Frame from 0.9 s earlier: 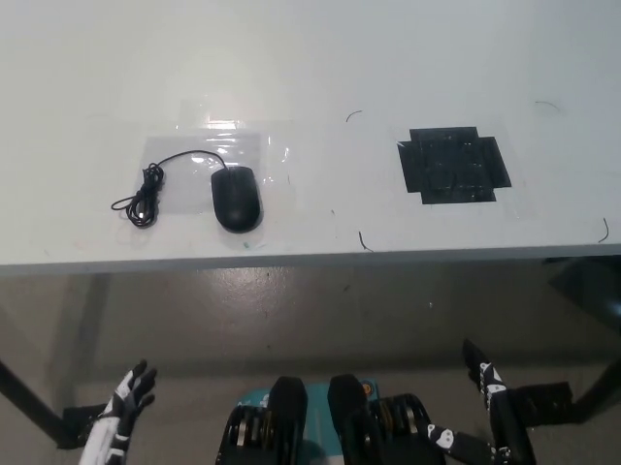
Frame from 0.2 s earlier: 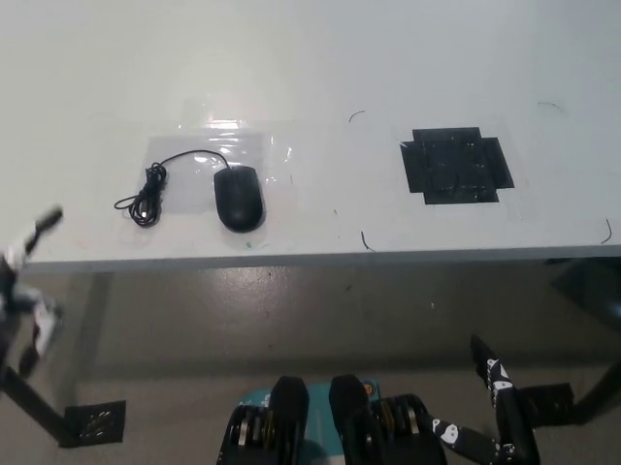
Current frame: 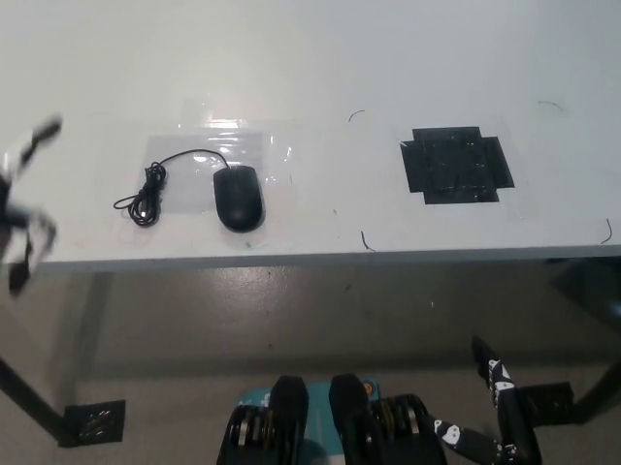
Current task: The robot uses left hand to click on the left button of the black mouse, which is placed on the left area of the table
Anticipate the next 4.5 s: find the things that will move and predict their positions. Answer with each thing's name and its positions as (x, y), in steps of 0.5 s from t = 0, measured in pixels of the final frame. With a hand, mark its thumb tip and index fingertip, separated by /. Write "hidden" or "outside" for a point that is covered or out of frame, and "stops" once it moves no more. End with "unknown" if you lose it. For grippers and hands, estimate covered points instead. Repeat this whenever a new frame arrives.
left robot hand: (58, 121)/(16, 291) (142, 0)/(138, 47) (245, 33)/(240, 65) (280, 75)/(244, 109) (287, 113)/(246, 140) (261, 132)/(217, 155) (253, 140)/(209, 161) (254, 154)/(209, 174) (253, 166)/(207, 184) (257, 105)/(220, 129)
right robot hand: (419, 419)/(475, 338) (422, 420)/(479, 340) (424, 420)/(481, 341) (444, 412)/(498, 330) (444, 407)/(500, 326) (443, 406)/(498, 323) (442, 404)/(496, 321) (439, 404)/(492, 320) stops

